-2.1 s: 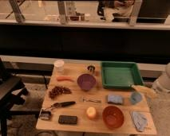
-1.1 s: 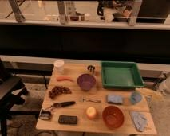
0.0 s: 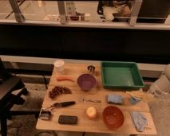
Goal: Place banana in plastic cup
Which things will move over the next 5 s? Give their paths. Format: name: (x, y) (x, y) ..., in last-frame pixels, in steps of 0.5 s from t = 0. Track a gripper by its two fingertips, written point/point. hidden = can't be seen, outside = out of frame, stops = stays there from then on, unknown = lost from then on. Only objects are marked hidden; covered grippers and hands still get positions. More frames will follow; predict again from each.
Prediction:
peeled banana: (137, 95) (135, 95) (135, 93) (138, 91) (138, 92) (137, 93) (136, 93) (134, 96) (131, 100) (129, 104) (129, 106)
robot's right gripper: (144, 99)/(144, 98) (141, 99)/(142, 98) (141, 97)/(141, 96) (143, 95)/(144, 95) (145, 96)/(145, 96) (144, 97)/(144, 97) (143, 98)/(143, 97) (140, 101)/(141, 96) (137, 104)/(141, 93) (137, 103)/(142, 92) (136, 105)/(140, 93)

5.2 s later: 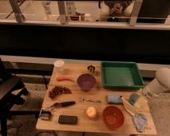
robot's right gripper: (135, 106)/(140, 95) (134, 109)/(138, 97) (135, 109)/(140, 96) (139, 107)/(145, 94) (142, 111)/(149, 98) (143, 115)/(149, 102) (140, 117)/(145, 104) (137, 118)/(141, 105) (135, 118)/(137, 105) (133, 117)/(135, 104) (133, 116)/(135, 106)

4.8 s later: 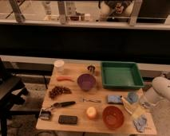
peeled banana: (129, 106) (129, 107) (129, 107) (129, 108) (128, 108) (129, 107) (129, 104) (130, 101) (130, 97) (129, 93) (131, 91)
robot's right gripper: (133, 117)/(136, 105) (133, 117)/(136, 106) (132, 118)/(134, 109) (133, 113)/(133, 112) (133, 111)/(134, 109) (134, 108)/(135, 107) (135, 106)/(136, 104) (136, 103)/(137, 101) (135, 100)/(136, 98) (134, 95)/(134, 93) (135, 93)/(136, 91)

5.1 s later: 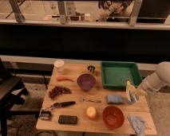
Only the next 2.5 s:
peeled banana: (131, 91) (132, 91) (133, 92) (133, 93) (133, 95) (133, 95)
robot's right gripper: (136, 93)/(136, 91) (138, 93)/(138, 91) (141, 93)/(141, 91) (141, 97)/(142, 95) (139, 98)/(140, 96) (137, 102)/(139, 93)

